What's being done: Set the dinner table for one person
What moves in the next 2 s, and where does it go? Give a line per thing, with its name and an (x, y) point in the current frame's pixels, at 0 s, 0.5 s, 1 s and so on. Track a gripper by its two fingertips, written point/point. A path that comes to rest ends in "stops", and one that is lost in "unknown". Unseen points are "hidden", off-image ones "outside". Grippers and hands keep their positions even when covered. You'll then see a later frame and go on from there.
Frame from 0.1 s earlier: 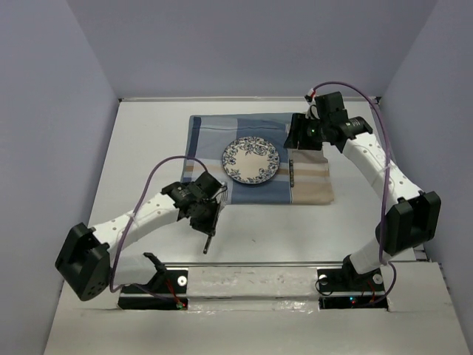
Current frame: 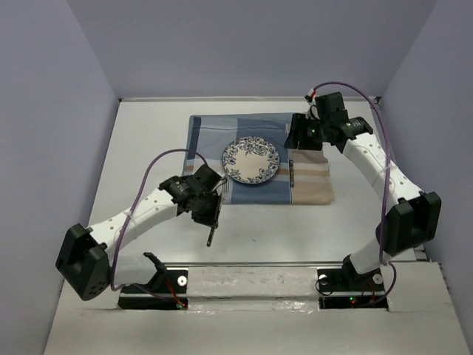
black-handled fork: (217, 212) (214, 184) (211, 160) stops
robot's left gripper: (214, 225)/(216, 226) (210, 170)/(212, 170) (211, 167)/(213, 167) (207, 169)/(218, 170) (191, 125)/(216, 124)
robot's right gripper: (284, 146)/(297, 147) (289, 160)/(302, 162) (289, 162)/(303, 163) (289, 162)/(303, 163) (291, 139)/(315, 142)

